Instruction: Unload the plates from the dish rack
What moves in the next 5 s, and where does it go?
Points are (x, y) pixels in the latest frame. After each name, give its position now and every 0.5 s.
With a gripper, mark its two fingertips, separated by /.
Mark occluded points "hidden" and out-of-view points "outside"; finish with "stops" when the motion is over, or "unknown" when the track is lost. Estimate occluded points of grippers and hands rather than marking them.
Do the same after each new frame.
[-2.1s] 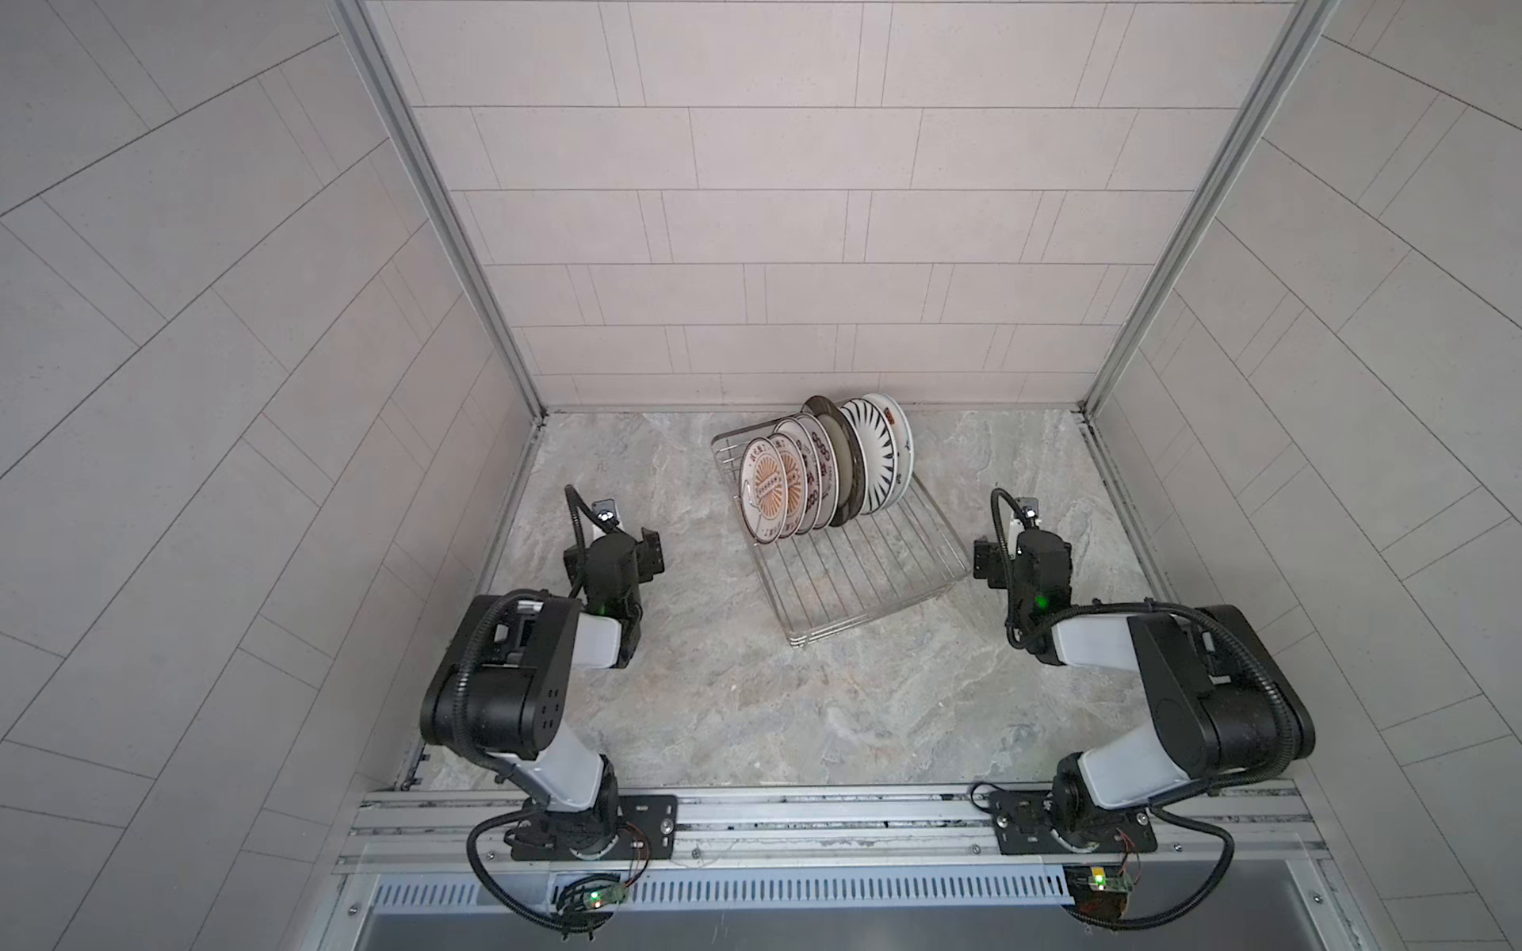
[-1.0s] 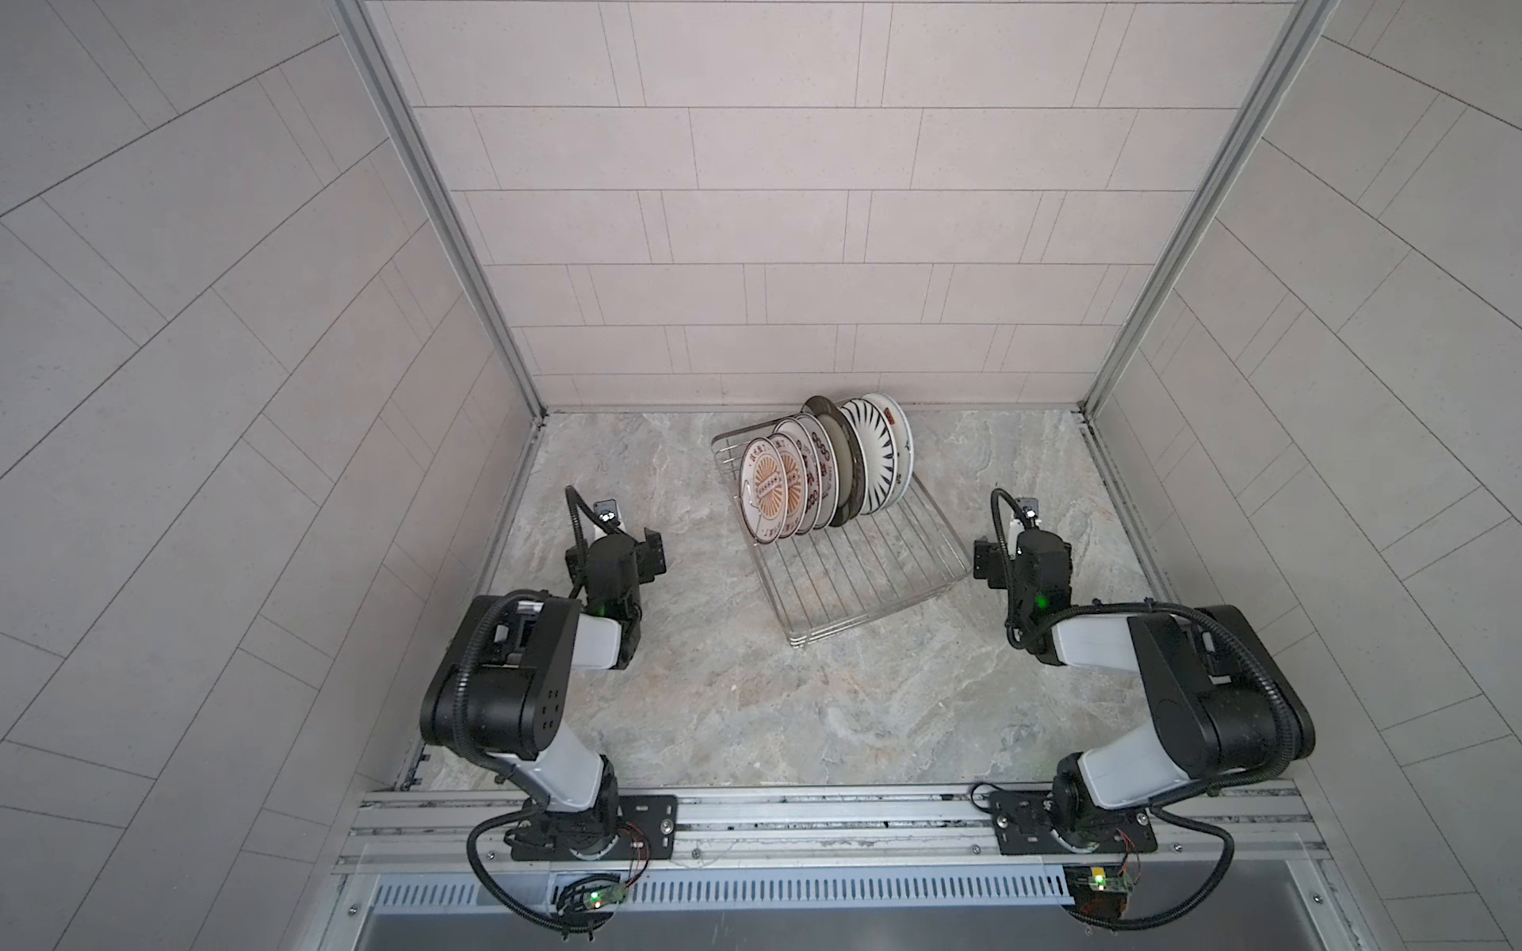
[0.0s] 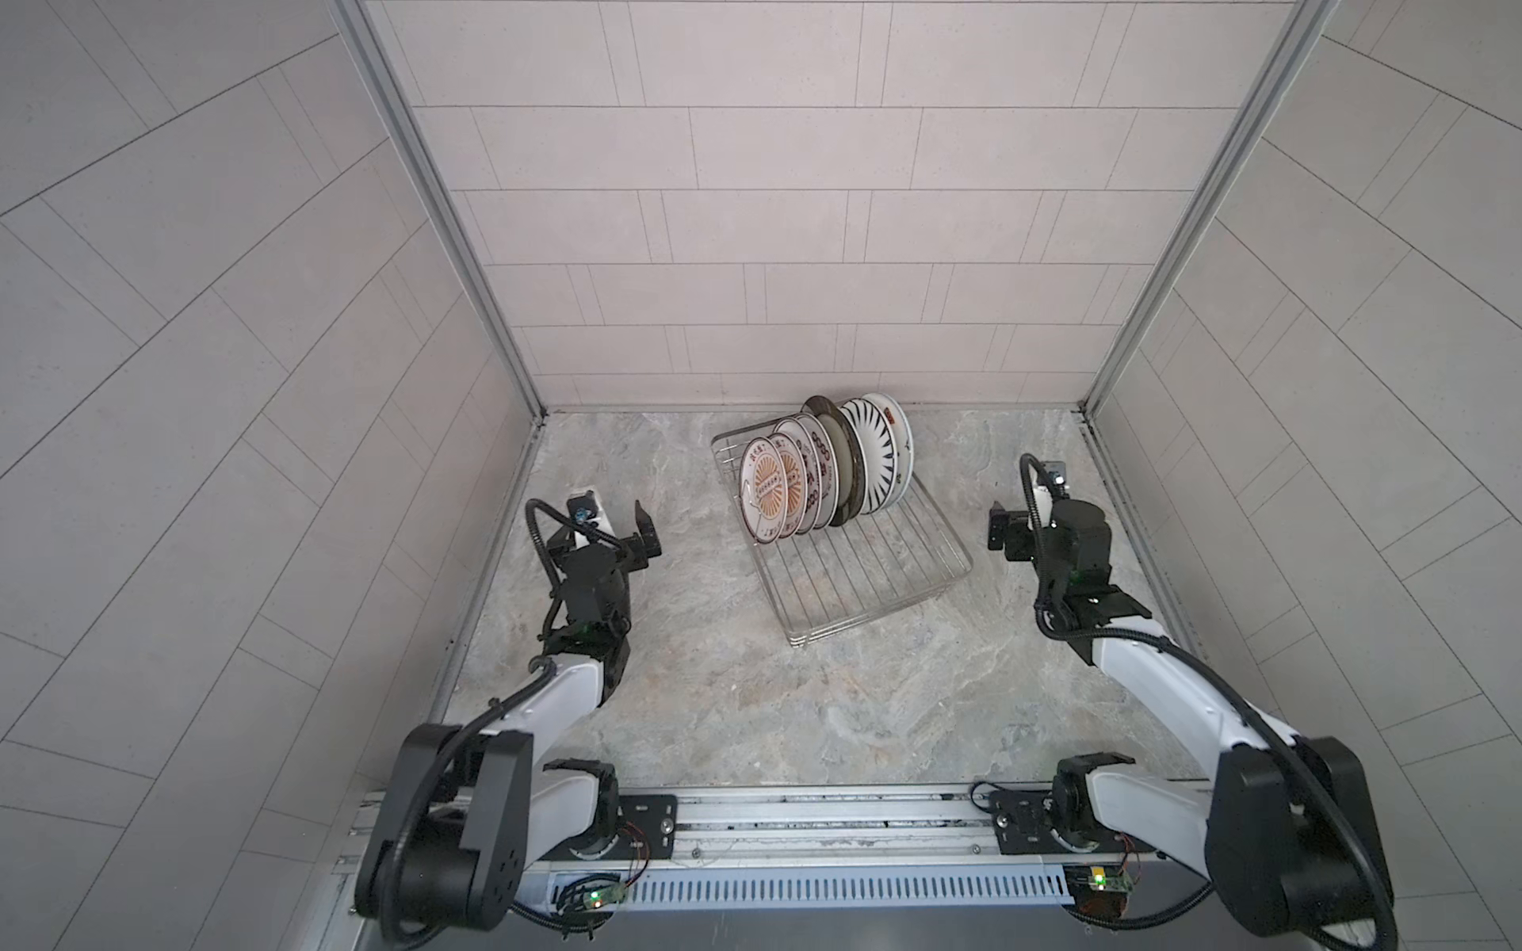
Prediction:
left gripper: (564, 514)/(637, 499) (599, 504)/(644, 480) (620, 497)/(662, 476) (636, 494)/(675, 478) (631, 499)/(669, 480) (659, 502)/(699, 485) (697, 497)/(735, 485) stops
right gripper: (994, 504)/(1065, 502) (963, 454)/(1023, 445) (910, 464)/(956, 458) (853, 465)/(900, 466) (802, 464)/(845, 466) (826, 435)/(864, 442) (843, 436)/(876, 440) (833, 443)/(866, 443) (823, 448)/(855, 445) (827, 456)/(848, 453) (832, 460)/(844, 458)

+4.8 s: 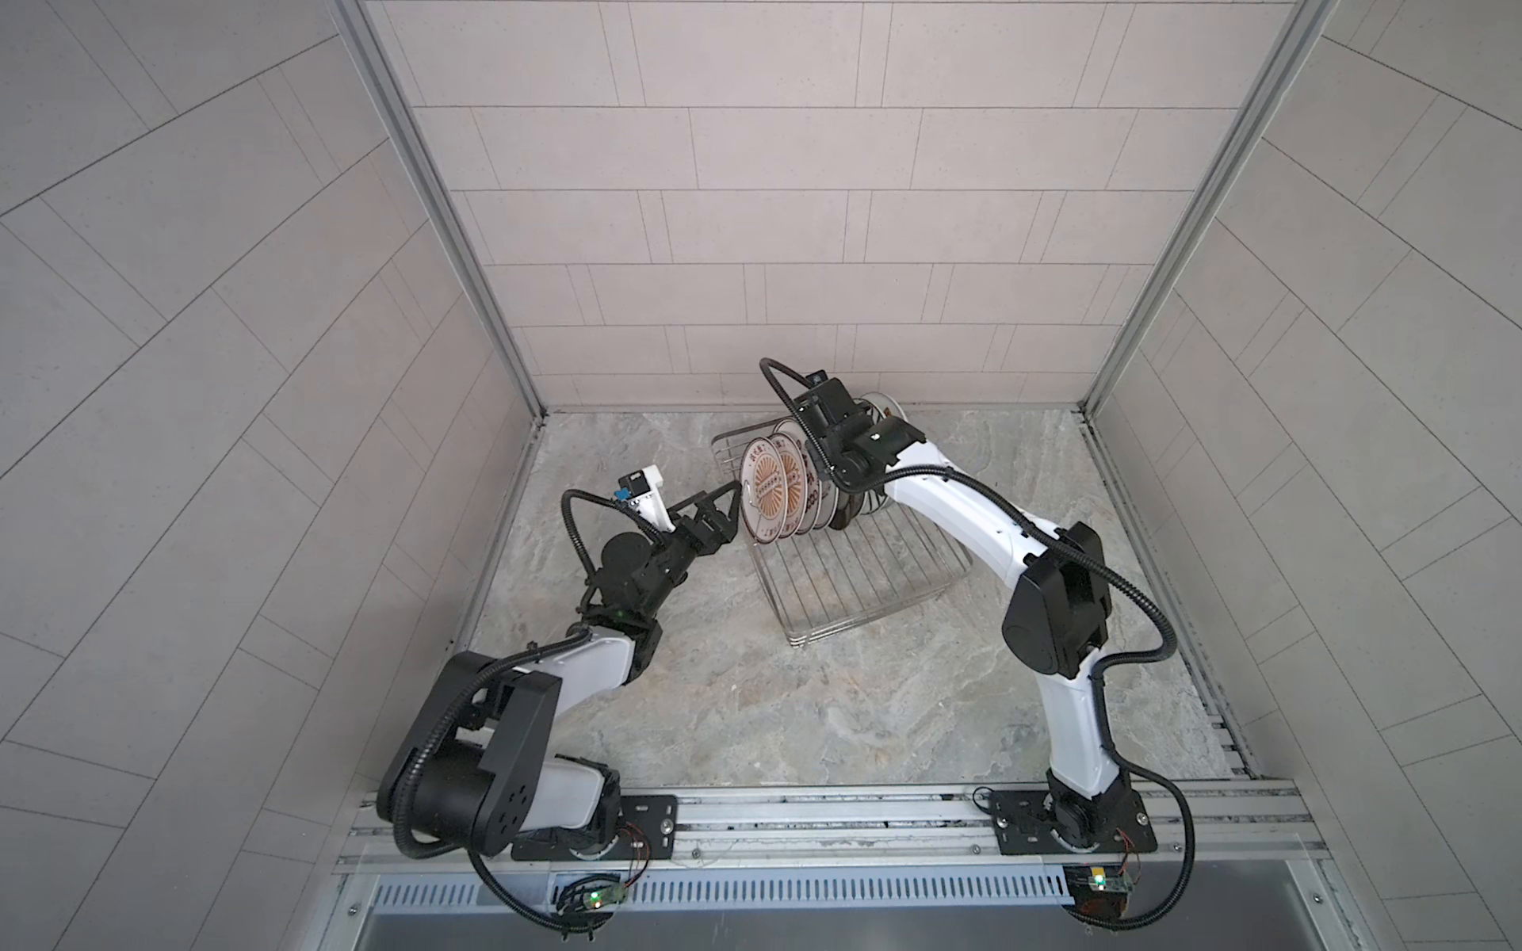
cream plate with dark rim: (835, 461) (841, 455) (854, 445) (897, 458) (929, 494) (893, 532) (843, 559) (811, 573) (806, 573) (802, 574) (793, 582)
left gripper: (704, 495)/(742, 483) (698, 491)/(736, 479) (694, 490)/(730, 480) (692, 506)/(740, 502) (711, 520)/(759, 524) (733, 555)/(775, 562) (747, 572)/(767, 583) (755, 580)/(758, 594) (759, 587)/(756, 599) (749, 586)/(747, 598) (738, 585)/(735, 597)
right gripper: (830, 461)/(842, 459) (836, 457)/(848, 455) (859, 454)/(870, 452) (908, 466)/(918, 470) (966, 487)/(973, 496) (939, 524)/(946, 534) (890, 546)/(898, 556) (859, 556)/(866, 566) (854, 556)/(861, 566) (847, 554)/(856, 572) (831, 554)/(850, 587)

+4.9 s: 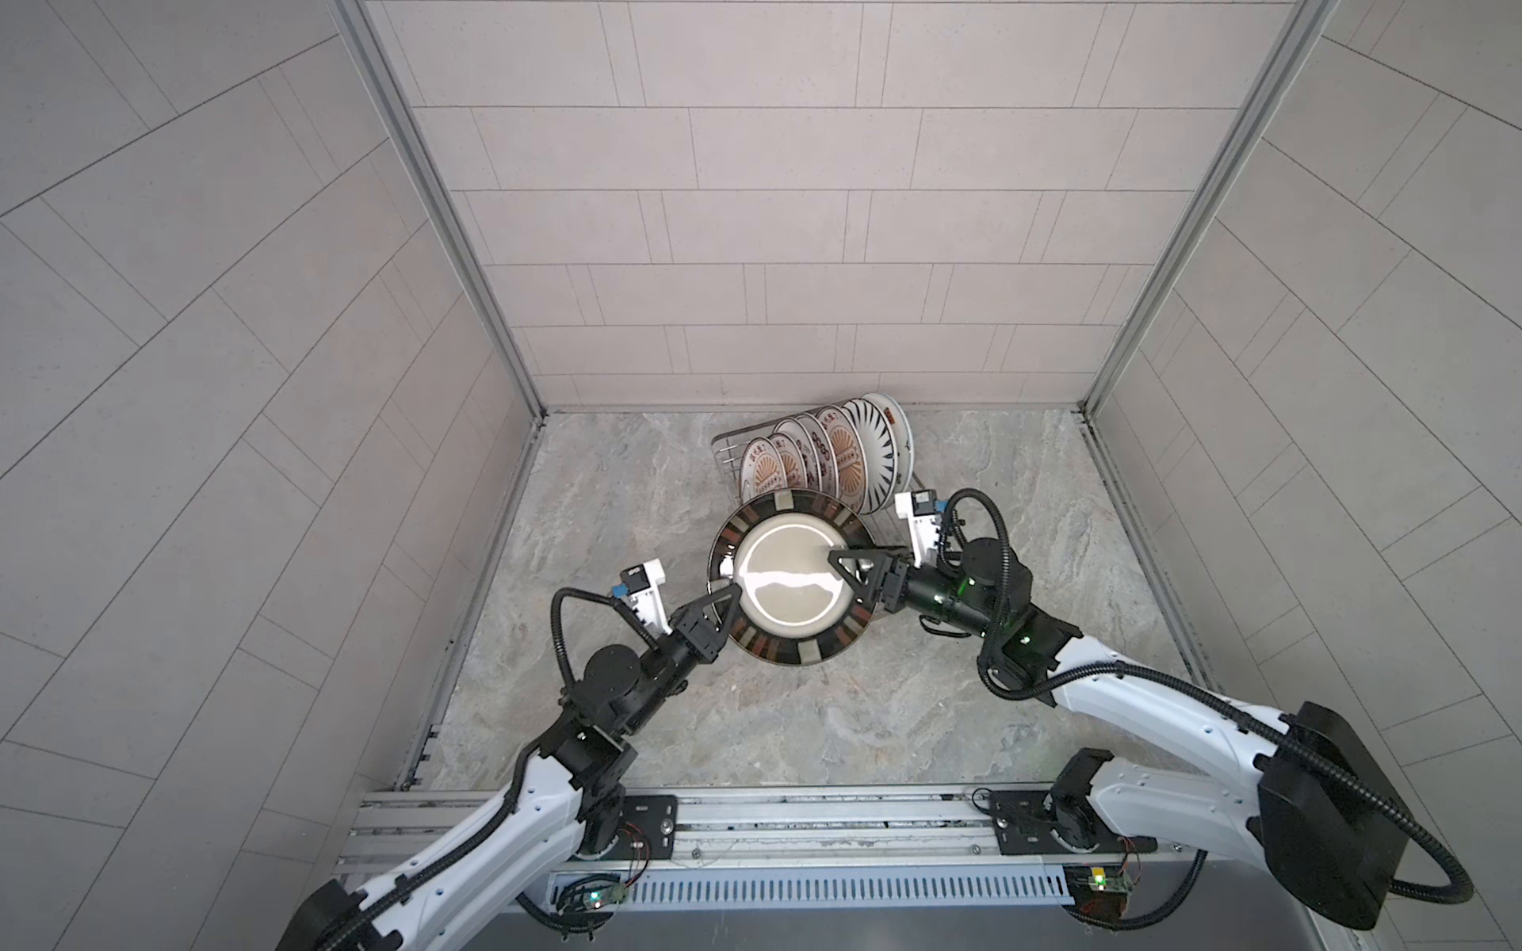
cream plate with dark rim: (794, 578) (787, 602) (749, 579) (702, 559) (644, 542) (621, 536) (608, 531) (614, 537) (622, 542) (628, 528) (632, 508)
left gripper: (740, 582)/(737, 594) (730, 594)/(728, 606) (694, 585)/(696, 597) (650, 579)/(656, 590) (594, 574)/(604, 583) (573, 567)/(583, 574) (560, 559)/(572, 564) (568, 564)/(579, 569) (583, 560)/(597, 565) (594, 543)/(608, 549) (601, 526)/(613, 533)
right gripper: (828, 554)/(847, 585) (844, 554)/(861, 597) (850, 564)/(831, 598) (835, 572)/(794, 605) (790, 577)/(748, 621) (779, 583)/(735, 629) (769, 587)/(725, 636) (762, 590)/(719, 639) (758, 594)/(715, 643) (749, 580)/(706, 619) (732, 548)/(689, 573)

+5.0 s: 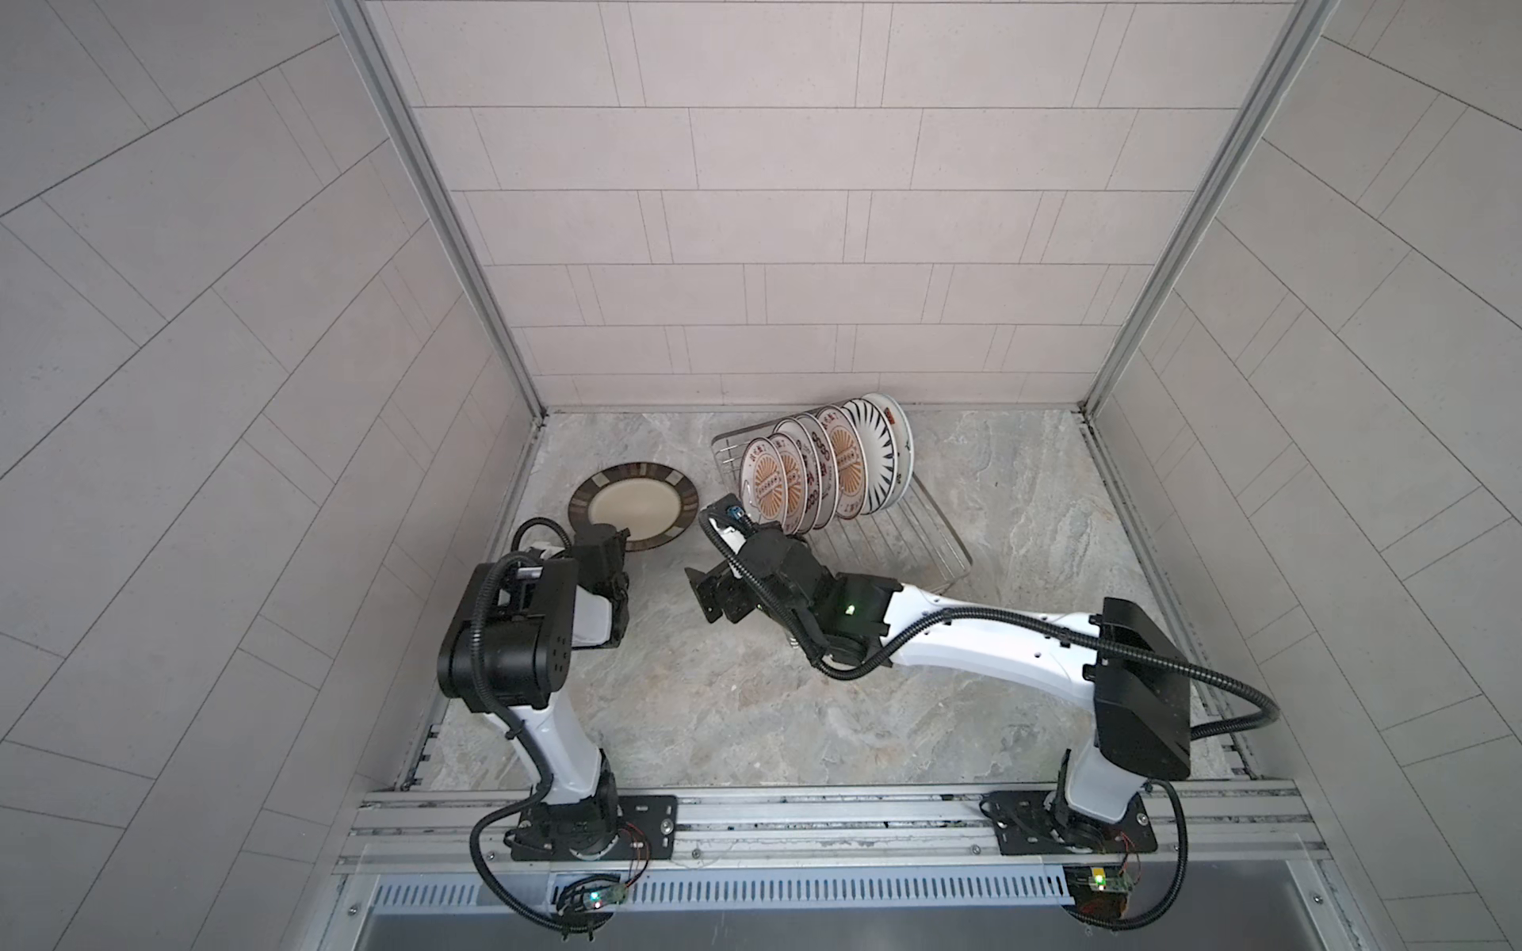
left gripper: (602, 525)/(614, 533) (600, 522)/(615, 537) (594, 514)/(615, 532) (576, 513)/(606, 529) (589, 516)/(615, 536) (649, 510)/(663, 534) (706, 516)/(725, 530) (728, 535)/(783, 540) (739, 533)/(793, 538) stops
right gripper: (730, 544)/(687, 568) (738, 548)/(695, 574) (751, 546)/(707, 573) (790, 540)/(741, 564) (896, 519)/(839, 533) (993, 487)/(930, 491) (964, 473)/(904, 473) (923, 463)/(869, 463) (893, 458)/(843, 460) (892, 453)/(849, 456) (895, 452)/(856, 454)

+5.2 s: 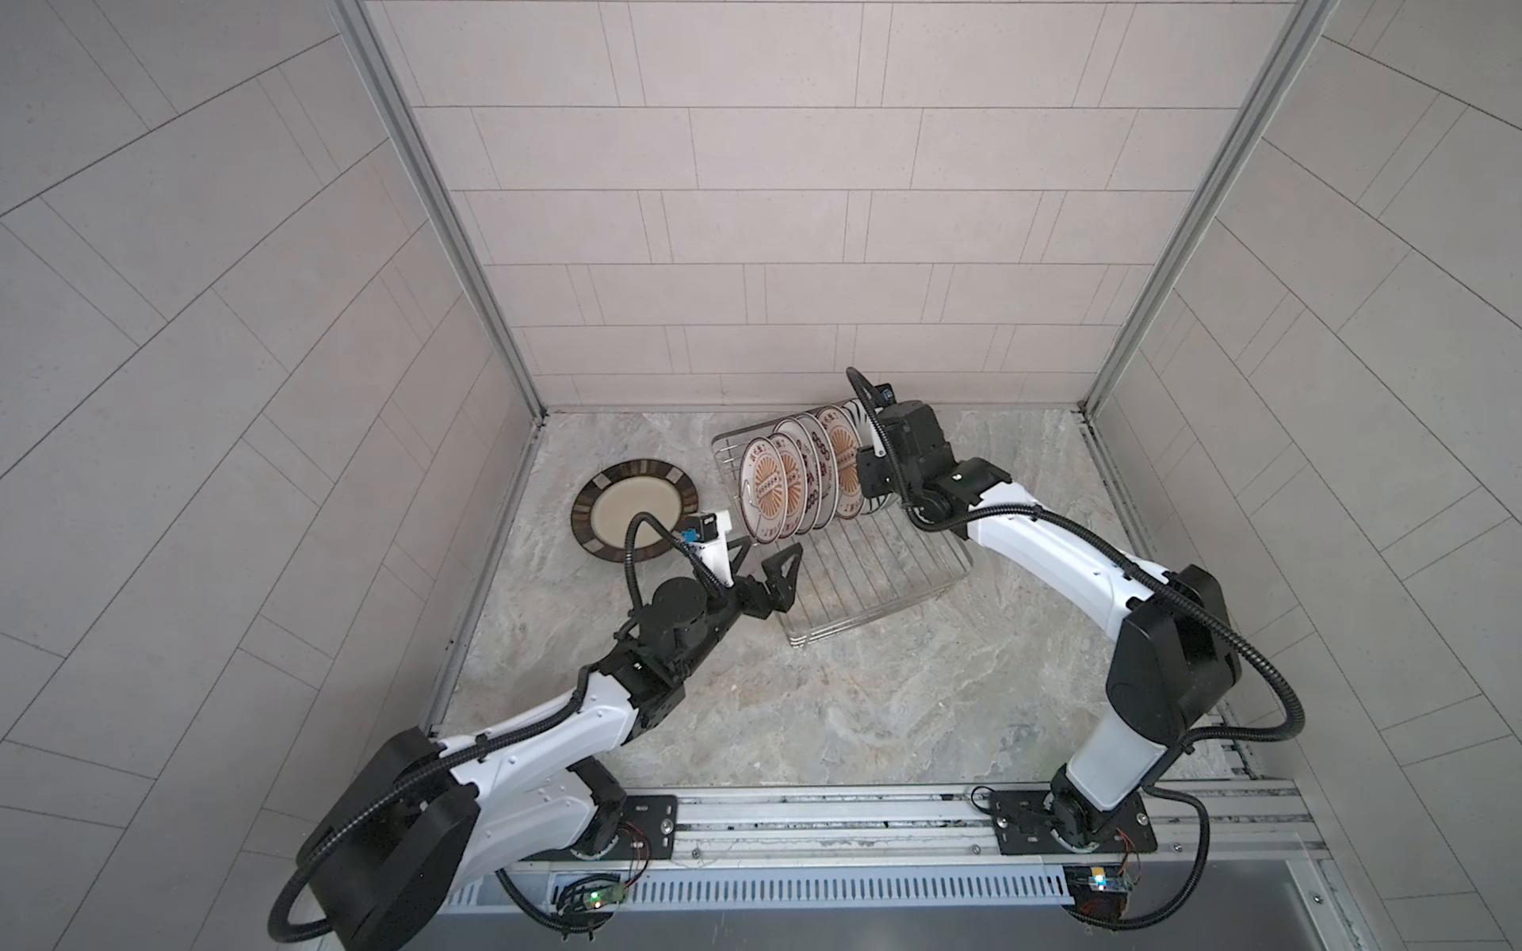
white plate with blue stripes: (868, 456) (868, 456) (868, 456) (868, 457) (869, 458) (870, 459) (898, 465) (922, 501) (917, 516) (877, 521) (835, 534)
left gripper: (749, 540)/(799, 544) (740, 539)/(792, 545) (740, 542)/(792, 550) (739, 544)/(792, 554) (738, 544)/(791, 554) (737, 544)/(790, 554) (733, 547)/(785, 554) (743, 557)/(793, 568) (762, 567)/(809, 580) (774, 566)/(809, 579) (782, 559)/(794, 575)
right gripper: (894, 452)/(856, 454) (889, 458)/(854, 461) (889, 457)/(861, 460) (886, 457)/(865, 459) (878, 459)/(862, 461) (870, 461)/(859, 464) (906, 472)/(896, 472) (952, 504)/(943, 500) (955, 525)/(947, 515) (919, 532)/(912, 523) (879, 543)/(872, 533)

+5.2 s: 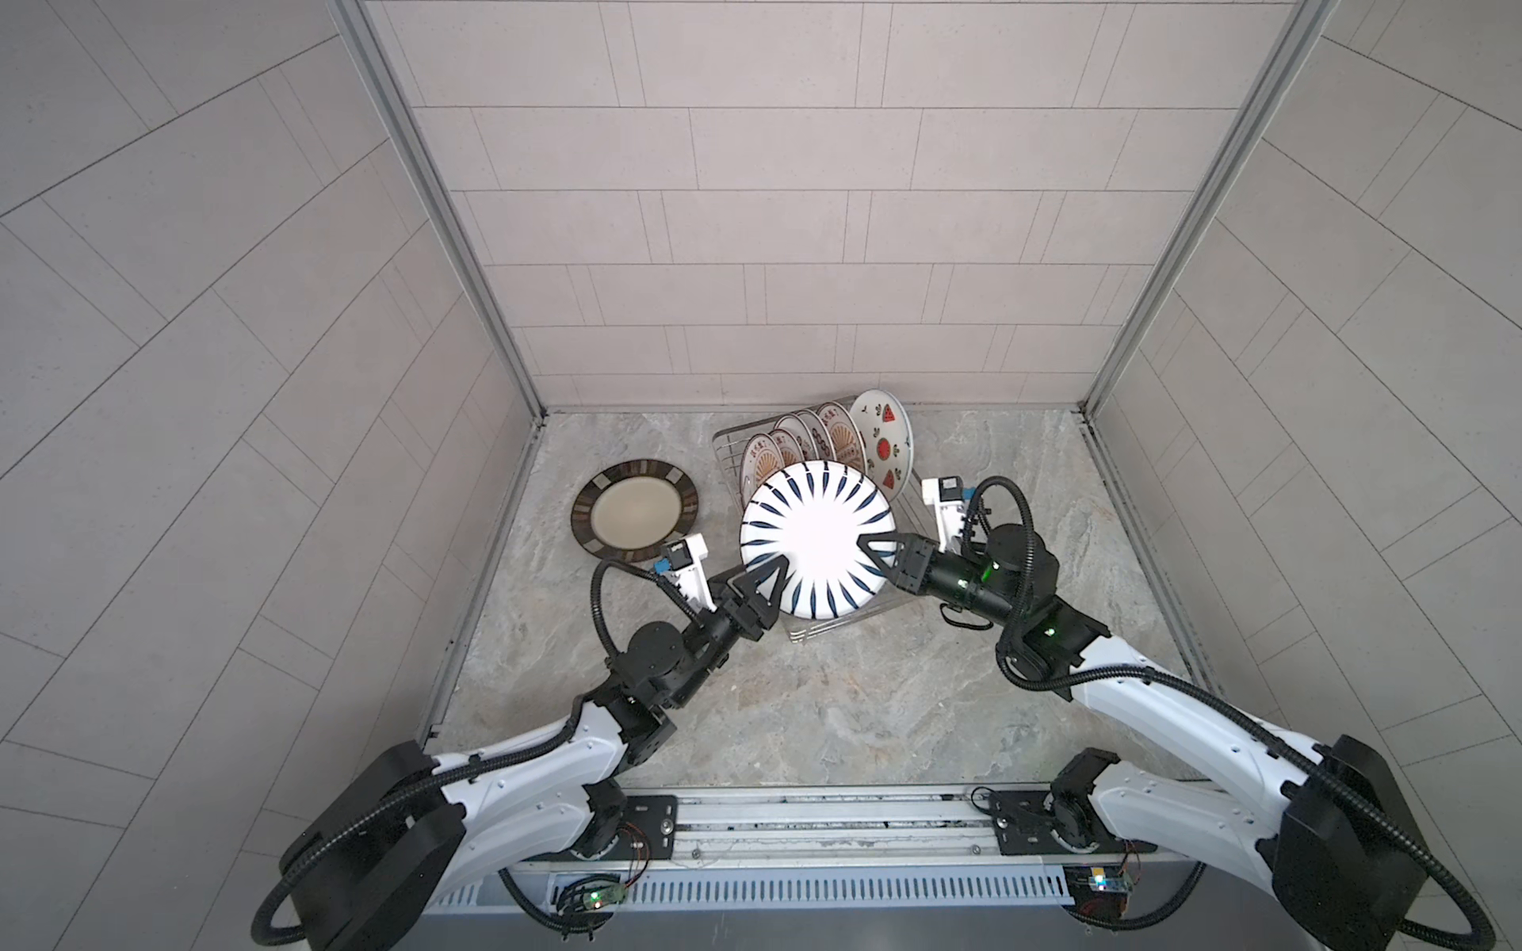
white plate with blue stripes: (818, 540) (811, 535) (815, 538) (814, 548) (789, 539) (735, 518) (681, 505) (654, 502) (639, 503) (629, 506) (626, 511)
left gripper: (785, 556)/(787, 573) (785, 559)/(782, 571) (783, 559)/(781, 571) (781, 566)/(779, 578) (757, 560)/(755, 572) (708, 544)/(709, 556) (660, 533)/(664, 545) (635, 529)/(641, 540) (620, 527)/(627, 537) stops
right gripper: (863, 547)/(856, 537) (859, 542)/(851, 533) (857, 552)/(848, 539) (850, 572)/(837, 552) (863, 569)/(839, 554) (861, 550)/(817, 572) (804, 545)/(753, 578) (763, 541)/(715, 571) (740, 539)/(695, 568) (722, 538)/(680, 567) (714, 539)/(675, 570)

